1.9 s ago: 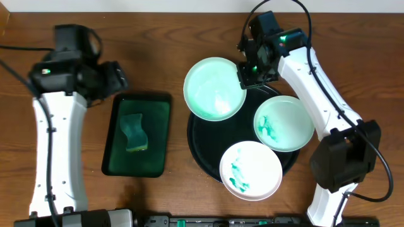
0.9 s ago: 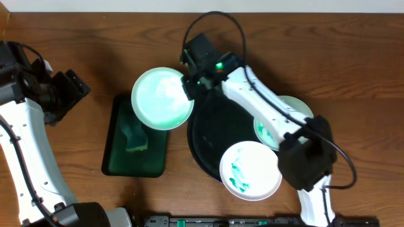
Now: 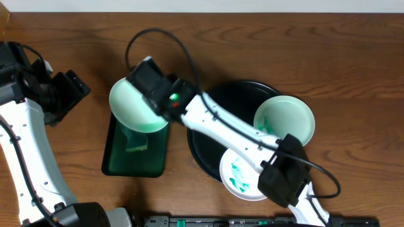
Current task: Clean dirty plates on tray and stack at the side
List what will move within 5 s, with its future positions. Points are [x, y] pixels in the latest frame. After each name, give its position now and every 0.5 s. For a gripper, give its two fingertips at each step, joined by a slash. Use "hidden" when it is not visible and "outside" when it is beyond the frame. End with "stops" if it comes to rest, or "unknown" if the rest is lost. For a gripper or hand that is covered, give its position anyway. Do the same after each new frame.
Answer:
clean pale green plate: [140, 103] [136, 101] [129, 96] [133, 95] [170, 94] [210, 66] [298, 65] [347, 81] [342, 98] [342, 102] [342, 102]
robot's left gripper: [67, 110]/[88, 90] [67, 110]/[88, 90] [70, 109]/[90, 89] [71, 108]/[91, 88] [72, 110]/[92, 90] [83, 107]/[104, 89] [128, 100]/[153, 91] [153, 99]/[179, 95] stops
robot's right gripper: [163, 89]/[163, 89] [162, 80]/[162, 80] [144, 80]/[144, 80] [148, 79]/[148, 79] [192, 78]/[192, 78] [246, 61]/[246, 61] [339, 70]/[339, 70] [378, 103]/[378, 103] [367, 114]/[367, 114] [358, 118]/[367, 127] [377, 97]/[393, 113]

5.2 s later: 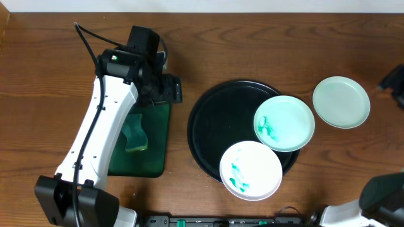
stained mint green plate: [284, 124] [284, 124] [289, 121] [287, 121] [274, 108] [259, 112] [244, 116] [239, 119] stops
green and yellow sponge: [134, 132] [134, 132] [134, 132] [134, 132] [134, 132] [134, 132] [134, 132] [134, 132] [133, 128] [133, 119] [118, 102]
robot's left gripper: [153, 100]/[179, 96] [153, 98]/[179, 95] [153, 98]/[179, 95] [153, 98]/[179, 95] [157, 98]/[175, 96] [154, 100]/[171, 99] [120, 122]/[141, 115] [122, 133]/[141, 125] [134, 133]/[136, 133] [132, 122]/[134, 122] [119, 109]/[121, 108]
robot's right gripper: [379, 87]/[398, 103] [316, 127]/[333, 137] [308, 130]/[320, 138] [306, 126]/[313, 130] [299, 117]/[299, 117] [267, 120]/[267, 120] [266, 119]/[266, 119] [266, 120]/[266, 120] stops

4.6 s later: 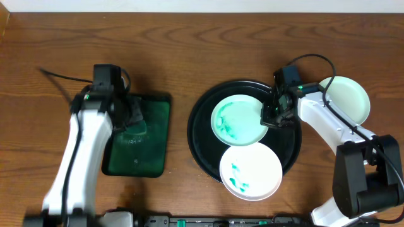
stained mint green plate: [239, 120] [239, 121] [239, 122] [239, 122] [241, 118] [242, 114] [243, 112] [244, 112] [244, 113] [241, 115] [230, 120]
green and yellow sponge: [133, 117] [118, 100] [115, 91] [119, 84] [124, 88] [129, 92] [134, 107] [149, 119] [179, 117] [222, 117] [234, 116]
robot's left gripper: [130, 116]/[131, 115] [118, 108]/[119, 108] [114, 97]/[116, 96] [116, 88]/[118, 88] [123, 92]/[124, 92] [129, 97]/[131, 97] [129, 98]/[131, 98] [145, 126]/[147, 125] [178, 118]/[179, 118] [221, 112]/[222, 112] [235, 117]/[237, 117]
robot's right gripper: [267, 123]/[267, 123] [267, 123]/[267, 123] [266, 125]/[266, 125] [267, 125]/[267, 125] [266, 113]/[266, 113] [269, 106]/[269, 106] [270, 106]/[270, 106] [270, 109]/[270, 109] [271, 109]/[271, 109] [269, 111]/[269, 111] [255, 116]/[255, 116]

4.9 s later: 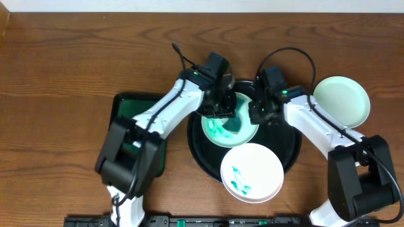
stained mint green plate: [230, 120] [228, 123] [218, 125] stops
green and yellow sponge: [234, 115] [237, 123] [225, 125] [224, 125] [223, 125] [223, 125] [223, 125] [223, 125] [222, 125] [221, 125] [207, 121]
robot's left gripper: [233, 115]/[234, 115] [233, 123]/[234, 123] [220, 125]/[222, 125] [219, 124]/[221, 124] [219, 124]/[221, 124] [219, 124]/[221, 124] [219, 124]/[221, 124] [219, 124]/[221, 124] [219, 124]/[221, 124] [214, 124]/[215, 124] [194, 123]/[196, 123]
robot's right gripper: [257, 115]/[257, 115] [256, 118]/[256, 118] [253, 118]/[258, 117] [245, 118]/[255, 118] [245, 118]/[257, 118] [244, 119]/[258, 120] [246, 119]/[258, 121] [240, 118]/[245, 118] [242, 122]/[242, 122] stops

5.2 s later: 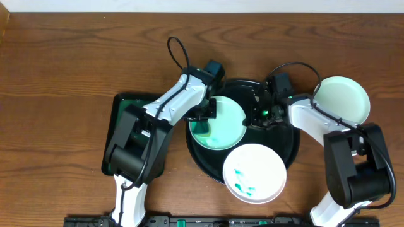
stained mint green plate: [218, 123] [225, 117] [225, 123] [225, 122] [229, 114] [228, 116] [228, 118] [227, 121] stops
stained white plate: [254, 173] [247, 175] [251, 175] [249, 175] [230, 170] [234, 172] [237, 174] [247, 175] [252, 176] [249, 176] [247, 176]
green and yellow sponge: [202, 120] [215, 112] [229, 128] [208, 125] [213, 110] [227, 110] [220, 110] [211, 117] [220, 126] [229, 124] [219, 118]
robot's left gripper: [198, 120]/[199, 120] [216, 111]/[217, 111] [228, 129]/[229, 129] [203, 125]/[204, 125] [209, 107]/[210, 107] [232, 107]/[233, 107] [219, 106]/[221, 106] [202, 118]/[203, 118] [218, 126]/[220, 126] [231, 122]/[232, 122] [204, 116]/[205, 116]
robot's right gripper: [245, 123]/[245, 123] [250, 125]/[250, 125] [251, 124]/[251, 124] [251, 125]/[251, 125] [252, 127]/[252, 127] stops

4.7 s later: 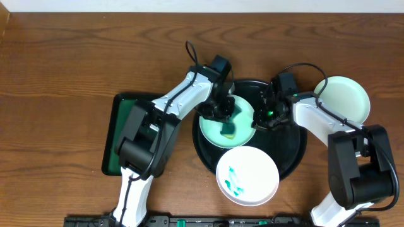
stained white plate: [247, 176] [247, 176] [239, 175] [238, 175] [240, 176] [240, 177] [241, 177] [240, 177] [244, 177] [246, 177] [249, 177]
green and yellow sponge: [230, 121] [211, 117] [209, 110] [211, 101] hidden [230, 111] [233, 117] [222, 110] [210, 112] [193, 108] [175, 105]
robot's left gripper: [223, 120]/[224, 120] [202, 116]/[203, 116] [200, 106]/[201, 106] [195, 97]/[196, 97] [198, 94]/[199, 95] [222, 107]/[224, 107] [231, 119]/[232, 119] [216, 109]/[217, 108] [203, 114]/[205, 113] [198, 113]/[200, 113] [172, 101]/[174, 101]

